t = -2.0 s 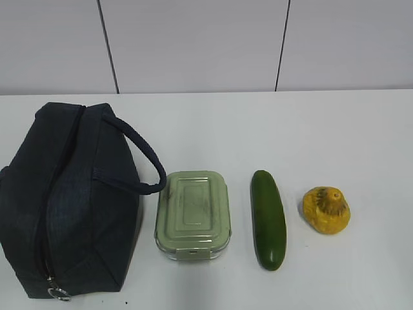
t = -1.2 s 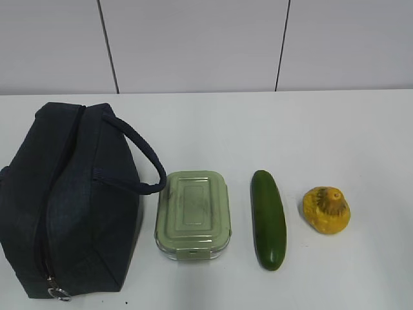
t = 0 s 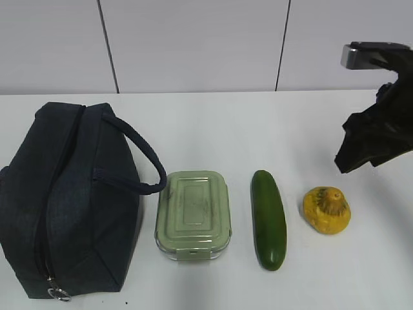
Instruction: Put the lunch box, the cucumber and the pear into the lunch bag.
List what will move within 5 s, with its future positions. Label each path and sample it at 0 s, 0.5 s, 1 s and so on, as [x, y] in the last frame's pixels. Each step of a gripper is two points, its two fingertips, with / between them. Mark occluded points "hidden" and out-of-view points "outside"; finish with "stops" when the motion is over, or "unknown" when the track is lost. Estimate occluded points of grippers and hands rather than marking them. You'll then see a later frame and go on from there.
dark blue lunch bag: [72, 201] [72, 201] [72, 201] [72, 201] [72, 201] [72, 201] [72, 201] [72, 201] [71, 199] [79, 189] [97, 179]
yellow pear: [327, 210] [327, 210] [326, 209] [324, 208] [325, 212] [321, 182] [288, 145] [228, 116] [128, 99] [78, 88] [110, 115]
robot's left gripper: outside outside outside outside outside outside outside outside/[6, 190] [5, 196]/[12, 194] [31, 166]/[31, 166] [66, 152]/[66, 152]
robot's right gripper: [341, 167]/[367, 161] [318, 195]/[342, 187] [318, 191]/[343, 183] [315, 195]/[333, 189] [320, 199]/[333, 194] [315, 167]/[328, 163] [296, 115]/[309, 113] [229, 91]/[241, 92] [133, 78]/[147, 79] [83, 69]/[98, 73] [113, 107]/[125, 106]

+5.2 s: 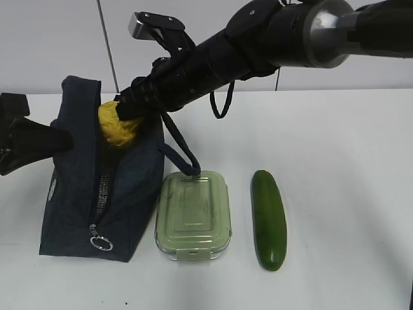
dark blue lunch bag: [102, 176] [101, 174] [101, 175] [100, 175] [113, 167] [122, 162] stops
green cucumber: [268, 220] [268, 220] [268, 220] [268, 220] [268, 220] [271, 220] [274, 218] [244, 188] [194, 138] [147, 92] [150, 131]
yellow pear: [121, 123] hidden hidden hidden hidden hidden hidden hidden hidden hidden [131, 191]
robot's left gripper: [70, 141]/[70, 140] [75, 144]/[76, 144] [83, 149]/[84, 149] [105, 164]/[105, 164] [113, 125]/[113, 125] [118, 123]/[118, 123] [122, 138]/[122, 138] [110, 137]/[110, 137] [109, 137]/[109, 137] [110, 136]/[110, 136] [96, 134]/[96, 134]
robot's right gripper: [122, 112]/[133, 109] [111, 109]/[133, 104] [189, 89]/[213, 81] [238, 129]/[263, 119] [254, 188]/[279, 177] [248, 212]/[280, 200] [258, 225]/[283, 215] [255, 197]/[276, 187] [206, 89]/[231, 84] [127, 91]/[151, 97] [132, 127]/[155, 132]

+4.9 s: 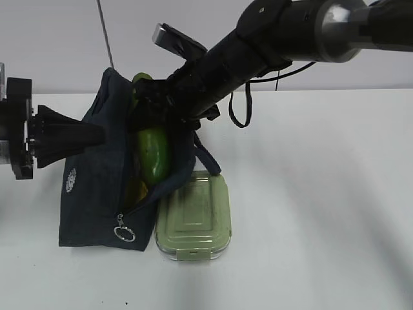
green cucumber: [150, 130] [148, 138] [144, 165] stops
robot's left gripper: [103, 136]/[103, 136] [93, 135]/[93, 135] [92, 136]/[92, 136] [91, 137]/[91, 137] [91, 137]/[91, 137] [91, 136]/[91, 136] stops
robot's right gripper: [132, 126]/[154, 131] [127, 129]/[153, 133] [131, 130]/[157, 134] [167, 119]/[191, 115] [235, 94]/[260, 87] [291, 70]/[311, 79] [261, 155]/[273, 167] [245, 180]/[256, 193] [225, 192]/[240, 203] [214, 206]/[234, 216] [207, 200]/[226, 213]

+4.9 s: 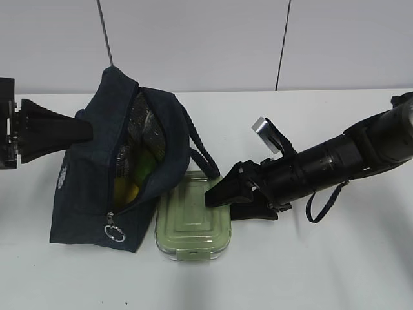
green-lidded lunch box: [193, 215] [193, 215] [192, 216] [192, 219] [212, 214] [242, 197] [267, 176] [273, 124] [210, 67] [168, 95] [152, 135]
robot's right gripper: [207, 201]/[226, 213] [205, 202]/[223, 213] [203, 207]/[220, 216] [204, 210]/[217, 217] [226, 201]/[237, 209] [258, 186]/[267, 196] [283, 168]/[291, 180] [293, 125]/[300, 136] [234, 51]/[242, 65] [163, 69]/[176, 80] [177, 134]/[191, 139]

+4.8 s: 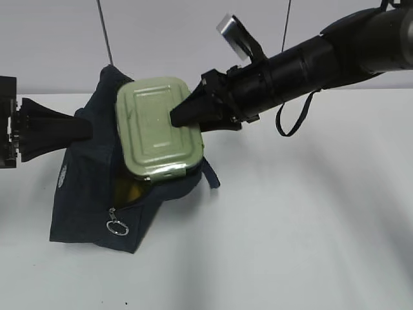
dark blue lunch bag: [117, 166] [115, 167] [114, 167] [113, 168] [114, 168] [114, 168] [132, 164] [173, 156] [214, 141] [221, 145] [223, 146]
green-lidded lunch box: [160, 130] [144, 140] [127, 151] [114, 160] [114, 160] [114, 160] [129, 156] [164, 147] [202, 132] [212, 139] [215, 141]
green cucumber: hidden hidden hidden [148, 170] [148, 169] [148, 168] [161, 161] [179, 155] hidden hidden hidden
yellow pear: [125, 192] [124, 193] [123, 193] [123, 194] [123, 194] [123, 194] [138, 189] [176, 178] [214, 163] [217, 169] hidden
robot's left gripper: [90, 131]/[90, 131] [90, 131]/[90, 131] [90, 130]/[90, 130] [89, 130]/[89, 130] [89, 130]/[89, 130] [89, 130]/[89, 130] [101, 129]/[101, 129] [134, 119]/[134, 119] [172, 118]/[172, 118] stops
robot's right gripper: [175, 120]/[188, 126] [148, 130]/[165, 134] [114, 124]/[136, 129] [145, 111]/[167, 109] [171, 134]/[192, 129] [178, 146]/[179, 146] [196, 136]/[197, 136] [242, 120]/[242, 120] [266, 85]/[266, 85] [271, 110]/[271, 109] [271, 103]/[271, 103]

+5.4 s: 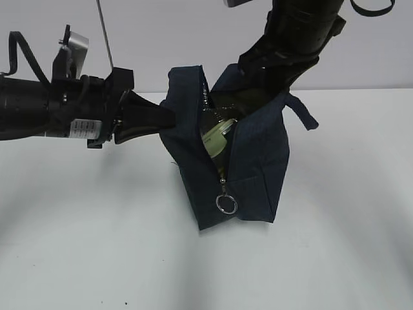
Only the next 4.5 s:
dark blue lunch bag: [228, 142] [223, 146] [225, 159] [225, 159] [224, 161] [222, 163] [221, 164] stops
green-lidded lunch box: [217, 139] [217, 143] [221, 155] [221, 155] [221, 157] stops
yellow pear: hidden [216, 175] [210, 186] [210, 186] [209, 189] [207, 190] [206, 191] stops
robot's left gripper: [174, 120]/[174, 120] [175, 120]/[175, 120] [177, 120]/[177, 120] [177, 120]/[177, 120] [177, 125]/[177, 125] [180, 136]/[180, 136] [176, 148]/[182, 143] [173, 151]/[180, 146] stops
robot's right gripper: [272, 91]/[272, 91] [255, 100]/[260, 98] [244, 99]/[275, 84] [308, 59]/[343, 44] [285, 204]/[311, 185] [245, 260]/[263, 231] [233, 231]/[254, 211] [239, 281]/[254, 248] outside/[235, 279] [212, 276]/[222, 246]

